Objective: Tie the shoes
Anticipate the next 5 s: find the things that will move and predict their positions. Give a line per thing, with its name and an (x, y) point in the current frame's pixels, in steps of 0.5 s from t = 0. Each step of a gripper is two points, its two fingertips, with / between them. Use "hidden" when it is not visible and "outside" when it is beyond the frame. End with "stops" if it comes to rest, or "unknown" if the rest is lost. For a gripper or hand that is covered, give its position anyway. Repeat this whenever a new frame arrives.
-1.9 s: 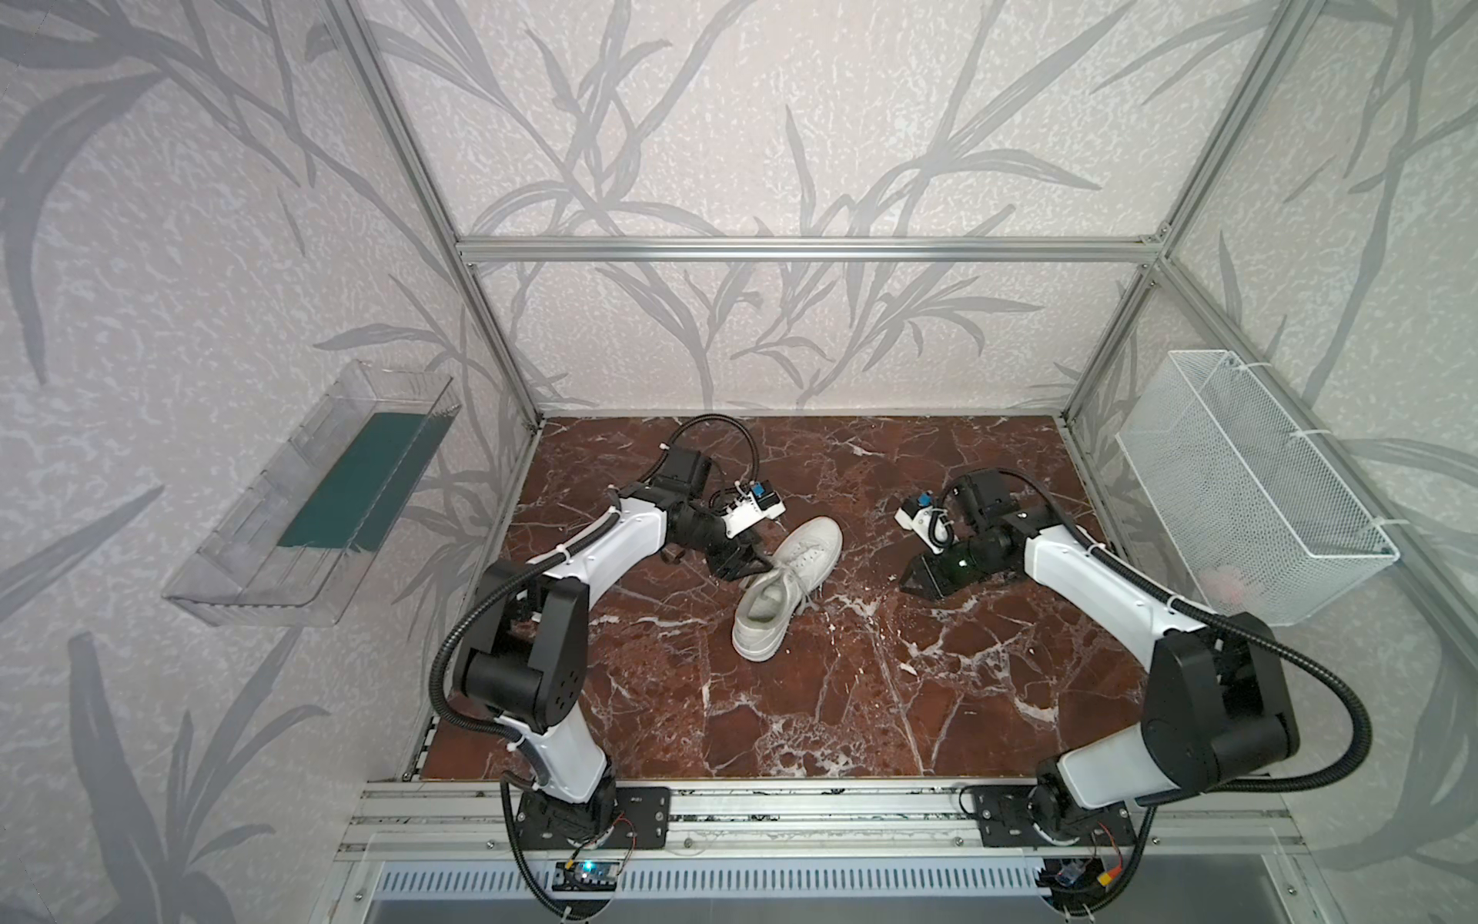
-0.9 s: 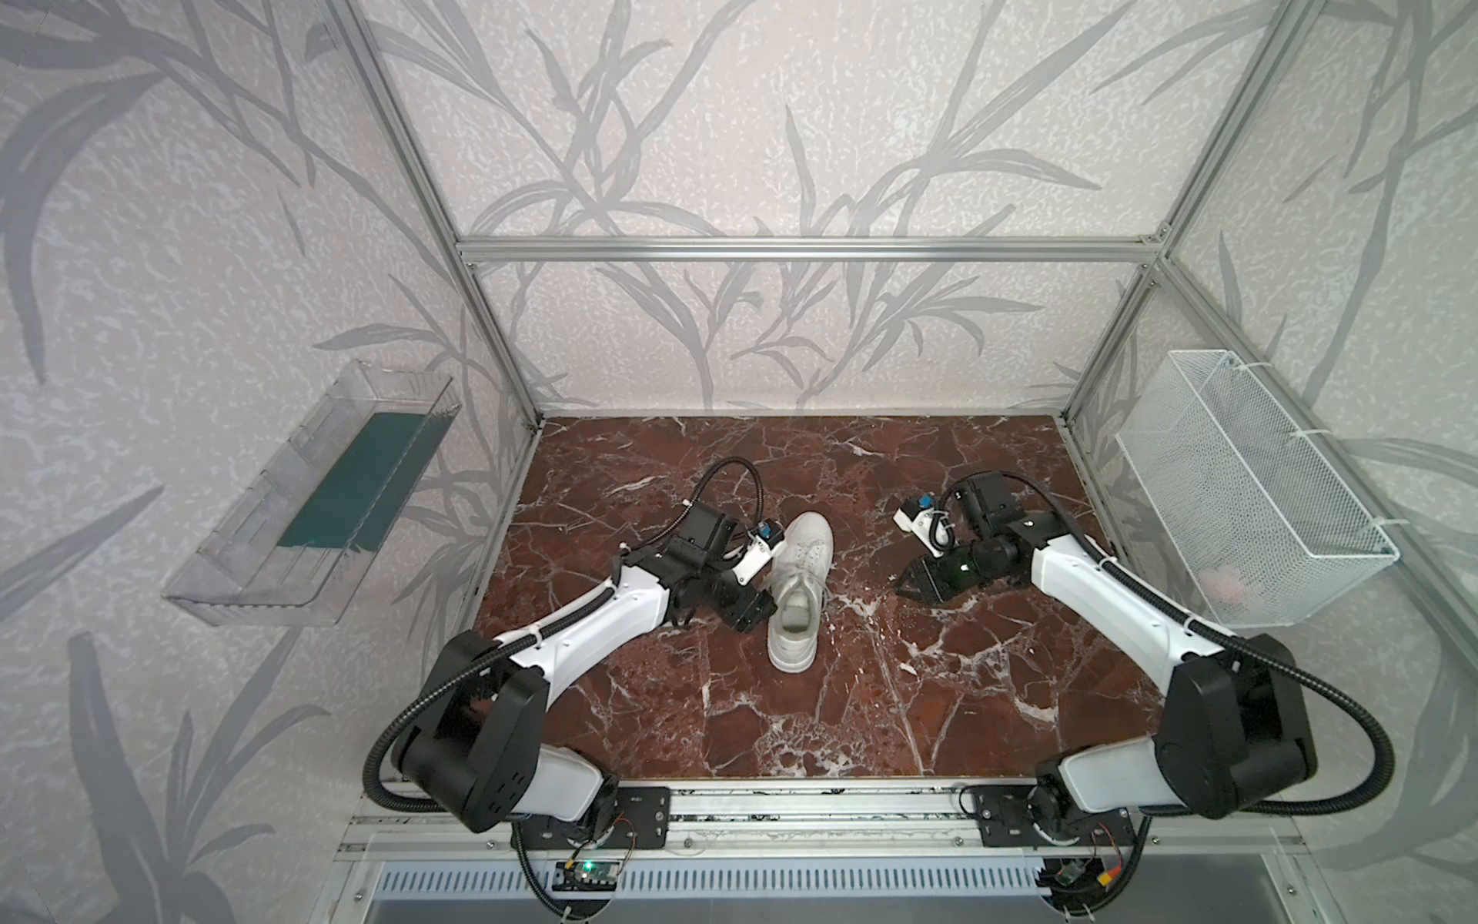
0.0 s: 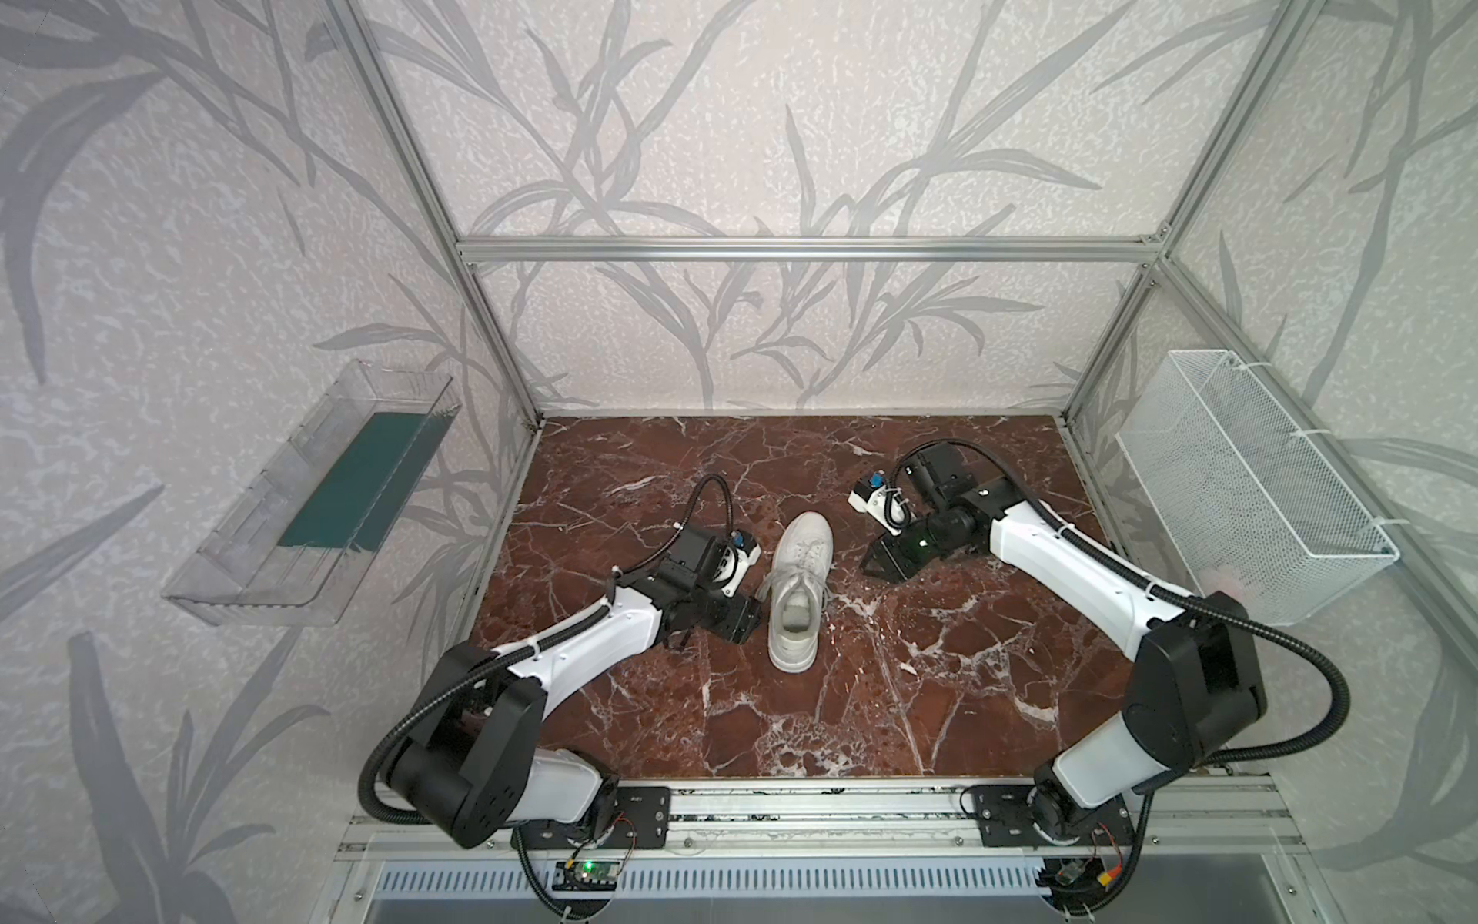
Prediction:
robot's left gripper: (729, 602)/(762, 619) (750, 603)/(784, 620) (686, 591)/(724, 596) (686, 596)/(722, 596) (689, 599)/(723, 597) (706, 605)/(736, 602) (725, 596)/(752, 593) (749, 592)/(770, 595) (768, 585)/(786, 596) (778, 589)/(782, 592) (781, 573)/(781, 573)
robot's right gripper: (860, 571)/(873, 561) (836, 570)/(847, 557) (795, 588)/(799, 566) (773, 587)/(774, 565) (775, 585)/(775, 584) (780, 569)/(780, 568) (782, 560)/(782, 559) stops

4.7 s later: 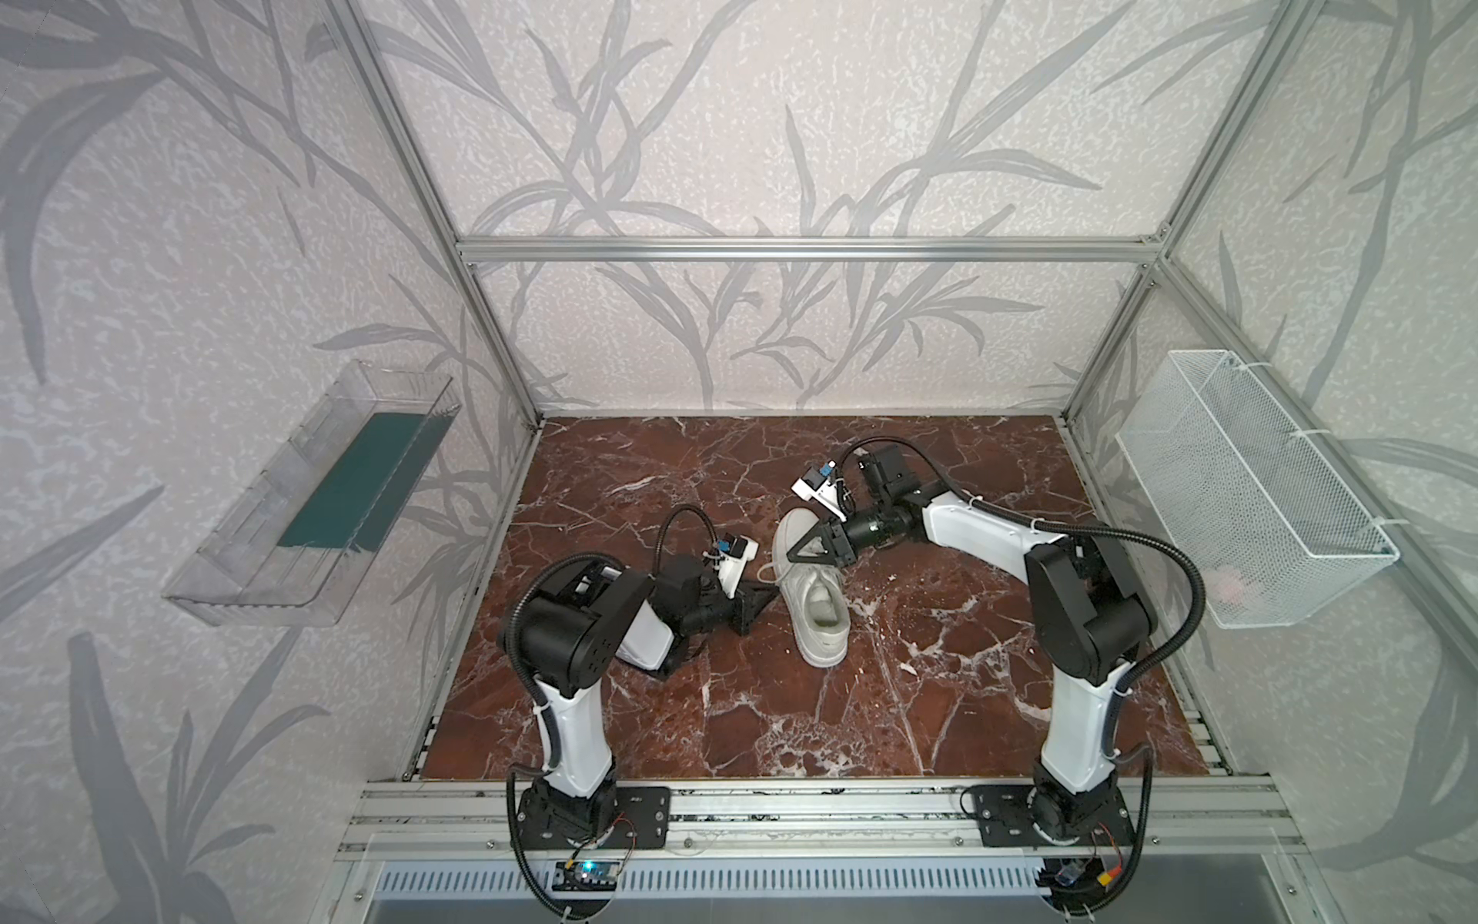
robot's left gripper: (778, 591)/(778, 591) (780, 570)/(780, 570) (780, 551)/(780, 551) (785, 529)/(786, 529) (786, 531)/(786, 532) (775, 523)/(791, 539) (792, 543)/(809, 567) (803, 578)/(809, 586) (801, 585)/(801, 585) (799, 583)/(799, 584) (789, 574)/(795, 583)
robot's right gripper: (789, 556)/(789, 556) (792, 565)/(792, 564) (798, 554)/(802, 543) (795, 540)/(804, 530) (783, 549)/(791, 542) (795, 545)/(795, 544) (816, 529)/(817, 529) (833, 520)/(833, 520) (853, 528)/(853, 527) (860, 542)/(860, 541) (851, 555)/(858, 553)

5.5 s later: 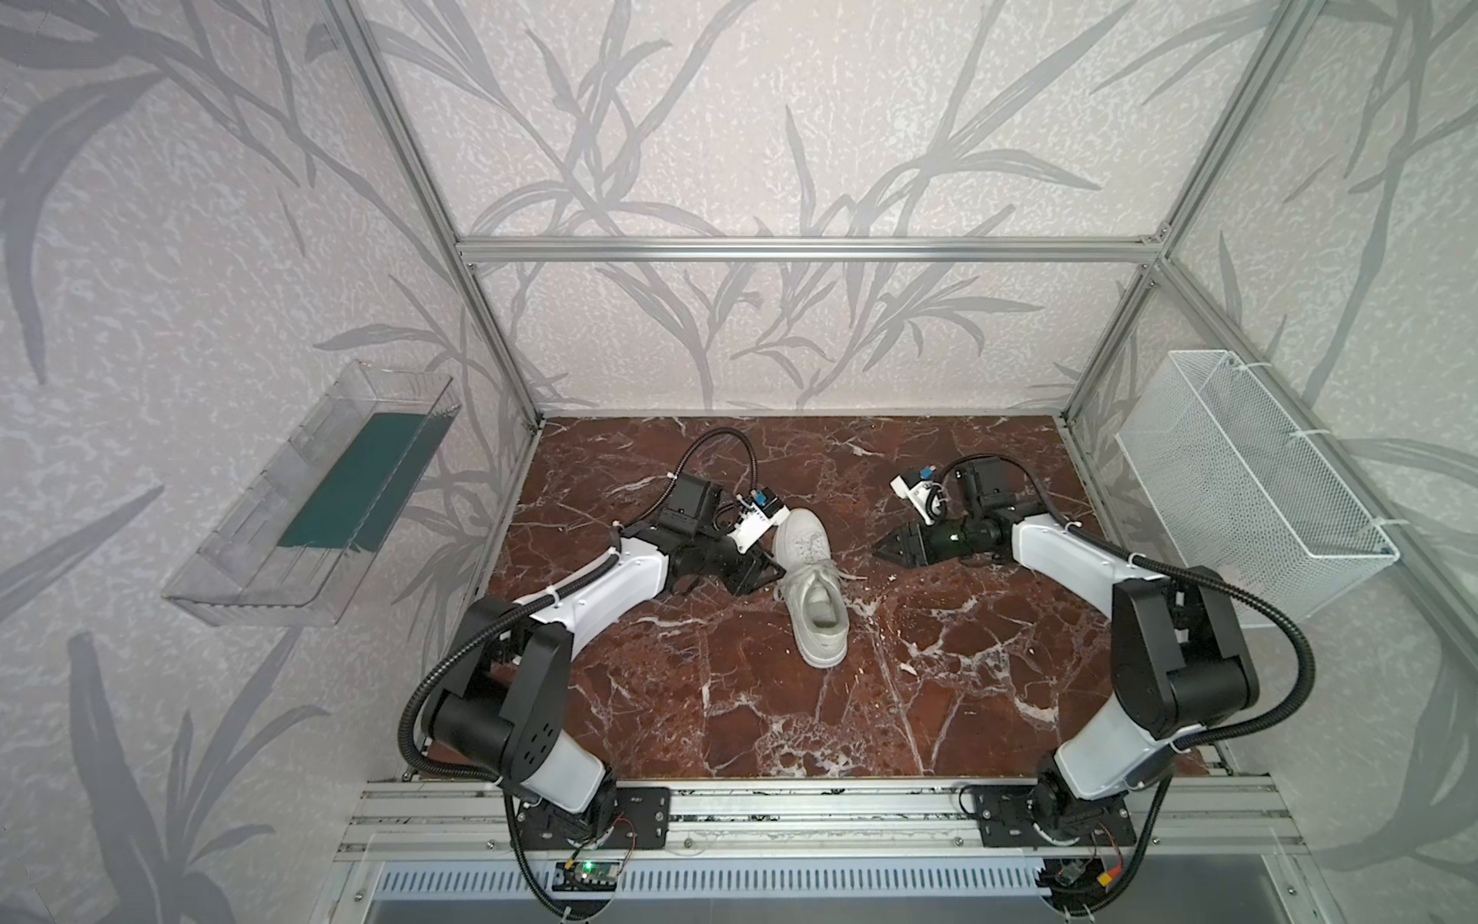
robot's left gripper: (772, 559)/(785, 574) (783, 563)/(794, 582) (776, 550)/(788, 570) (779, 545)/(790, 567) (791, 546)/(794, 566) (798, 564)/(799, 578) stops
robot's right gripper: (871, 552)/(885, 549) (873, 556)/(887, 553) (873, 556)/(887, 553) (874, 558)/(887, 553) (876, 559)/(889, 553) (876, 559)/(889, 552) (876, 559)/(888, 552) (875, 560)/(887, 553) (868, 566)/(879, 558) (847, 577)/(855, 569) (824, 604)/(831, 599)

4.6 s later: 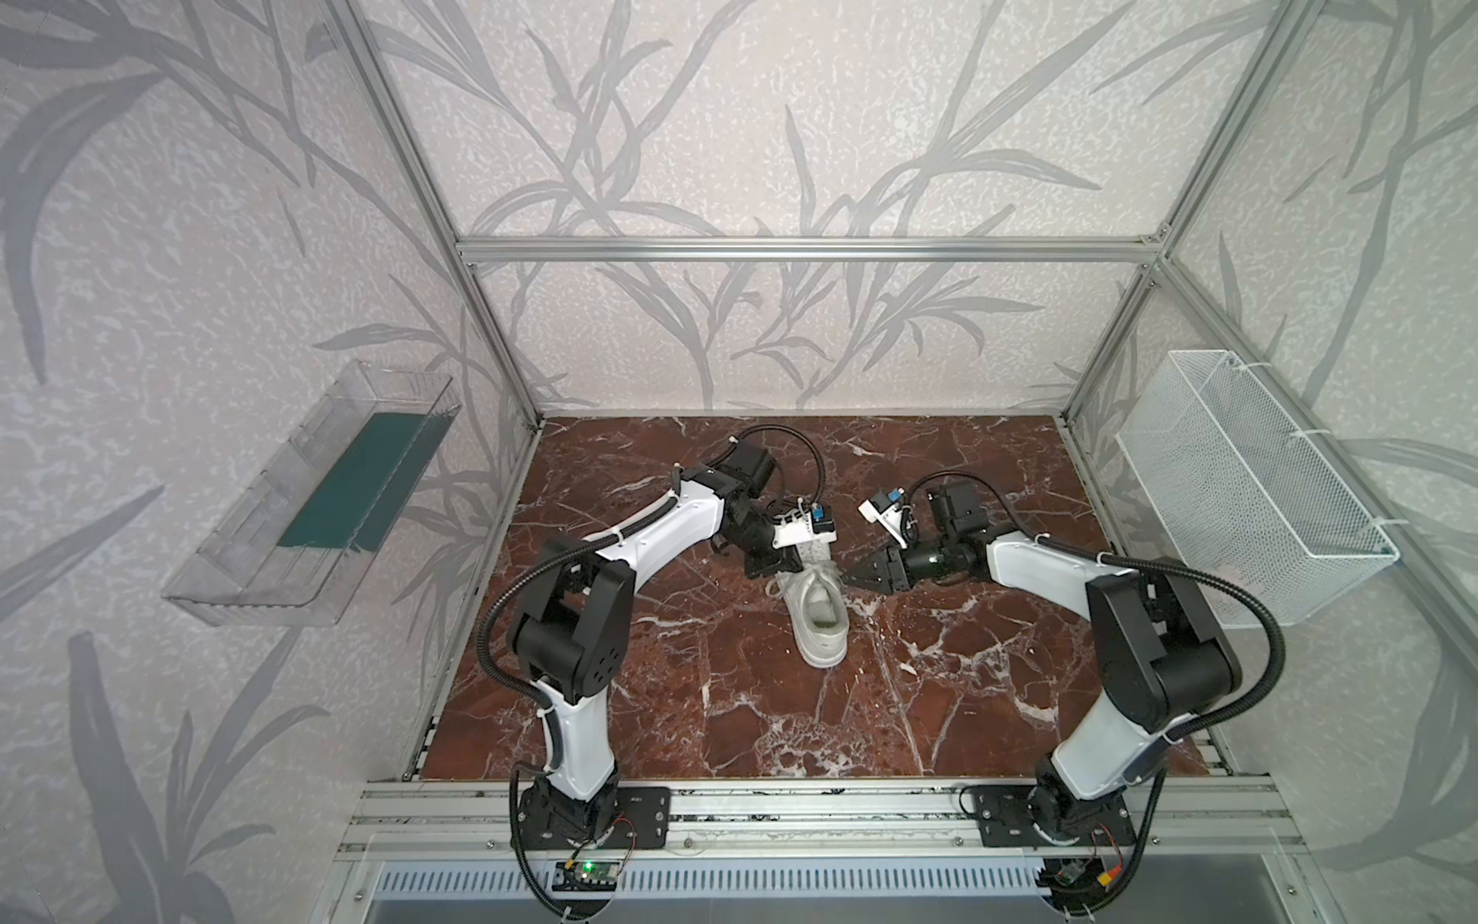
robot's right gripper: (843, 580)/(850, 574) (822, 604)/(829, 599) (834, 589)/(840, 581) (829, 584)/(832, 578) (824, 587)/(826, 581) (821, 587)/(824, 581) (821, 583)/(821, 583) (825, 584)/(825, 584) stops

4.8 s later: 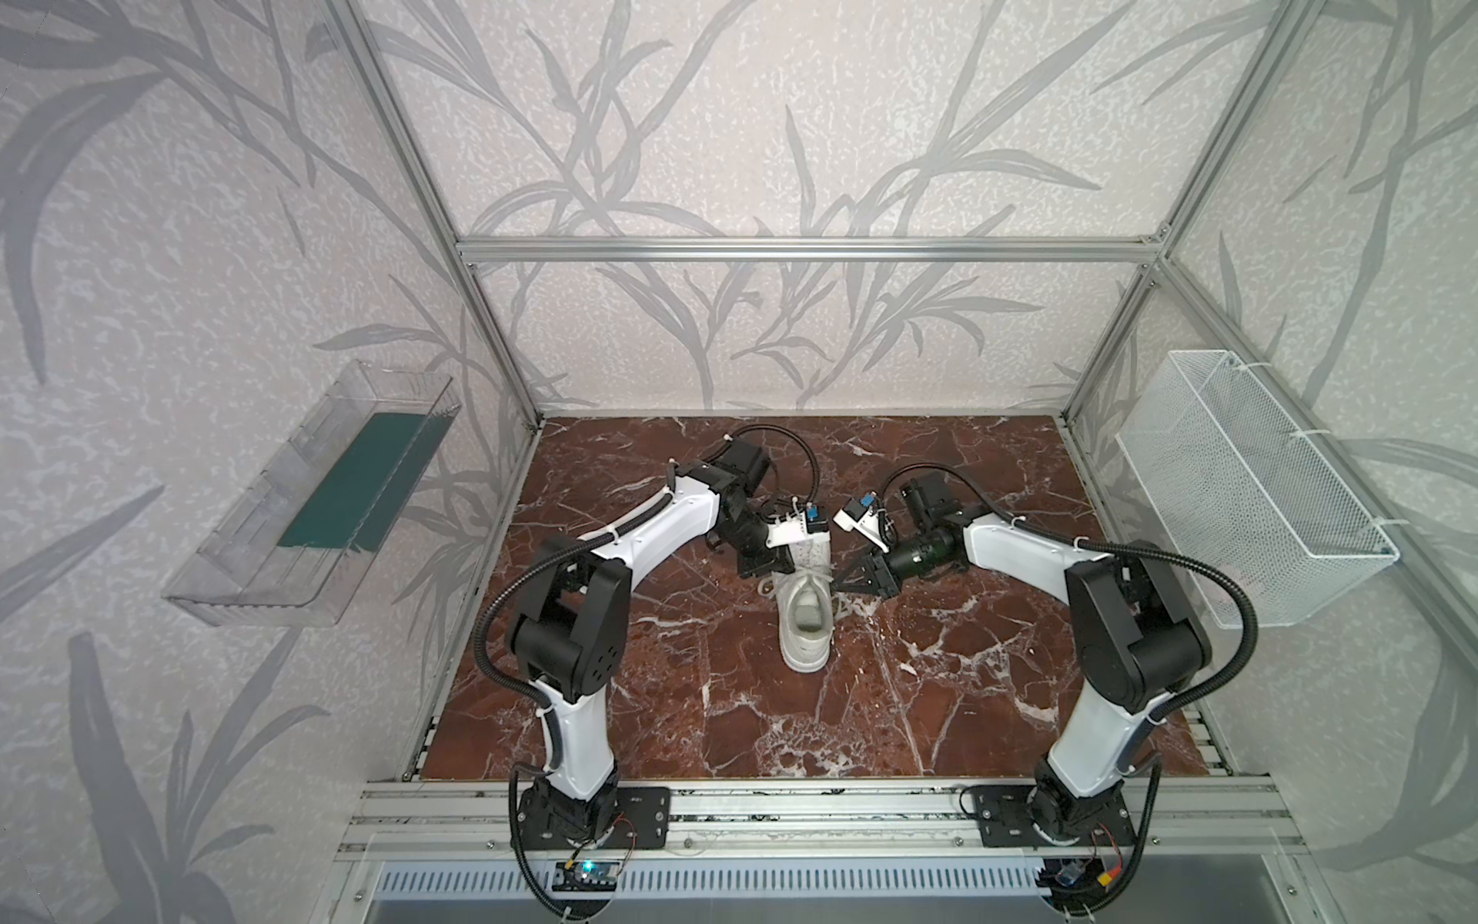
robot's right gripper: (835, 587)/(835, 587) (837, 588)/(841, 581) (848, 579)/(856, 569) (845, 572)/(853, 562) (838, 572)/(846, 563) (829, 571)/(837, 561) (815, 570)/(825, 560) stops

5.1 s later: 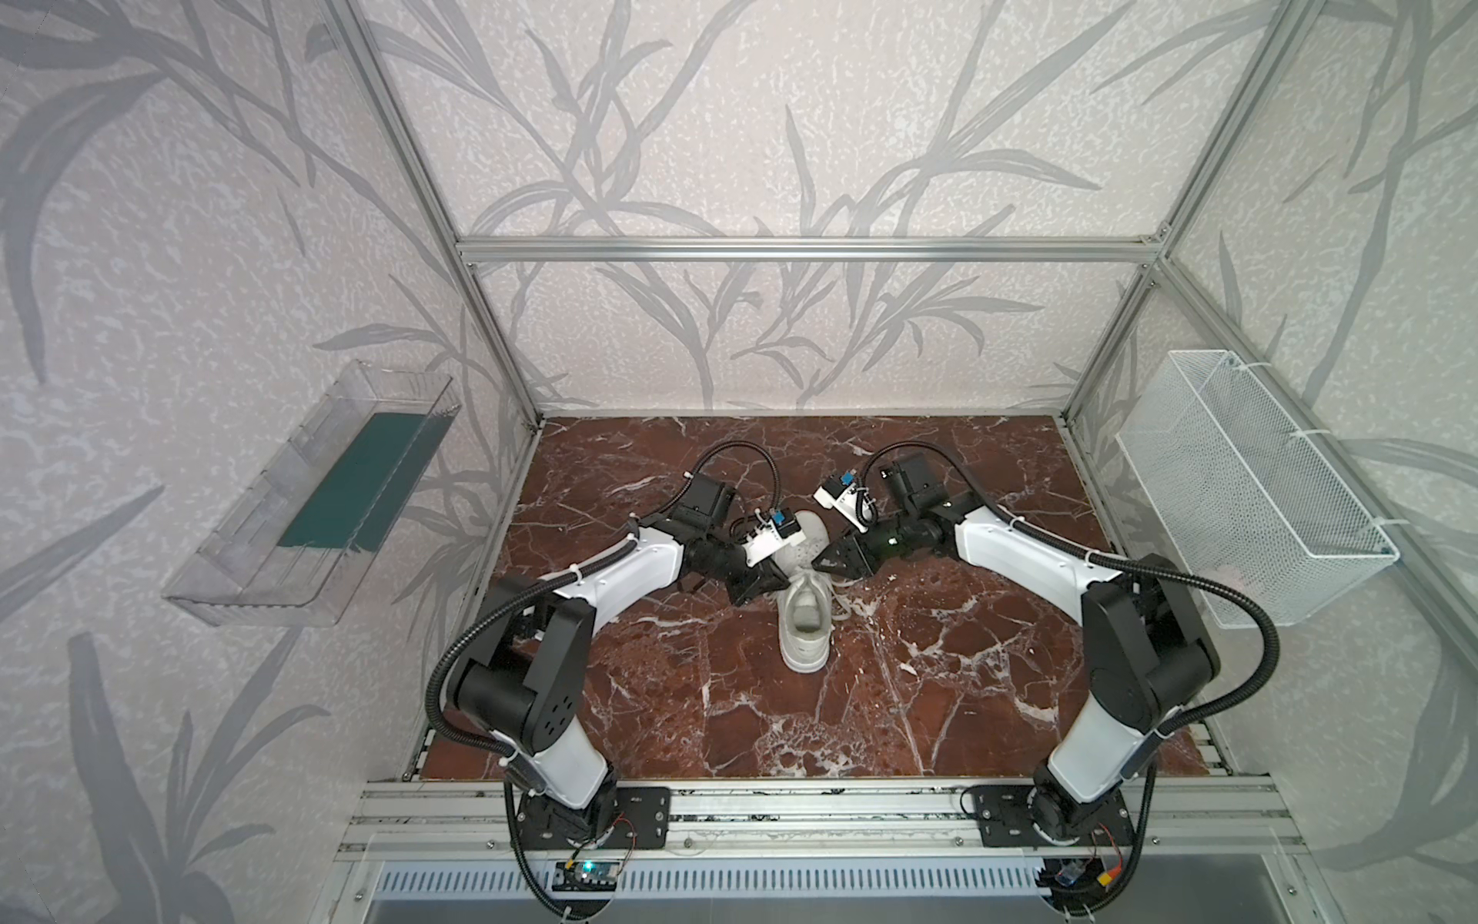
robot's left gripper: (788, 583)/(789, 587) (786, 586)/(787, 587) (786, 586)/(786, 587) (781, 588)/(782, 589) (774, 590)/(774, 590) (768, 587)/(772, 599) (758, 571)/(770, 597) (689, 559)/(735, 593) (594, 555)/(656, 561) (589, 555)/(648, 553) (579, 545)/(636, 537)
robot's right gripper: (813, 566)/(822, 557) (806, 570)/(816, 559) (804, 568)/(816, 558) (805, 568)/(817, 557) (805, 567)/(817, 557) (805, 567)/(817, 557) (812, 553)/(826, 541) (874, 551)/(914, 535) (953, 577)/(1011, 570) (961, 554)/(1019, 553) (955, 542)/(1010, 540)

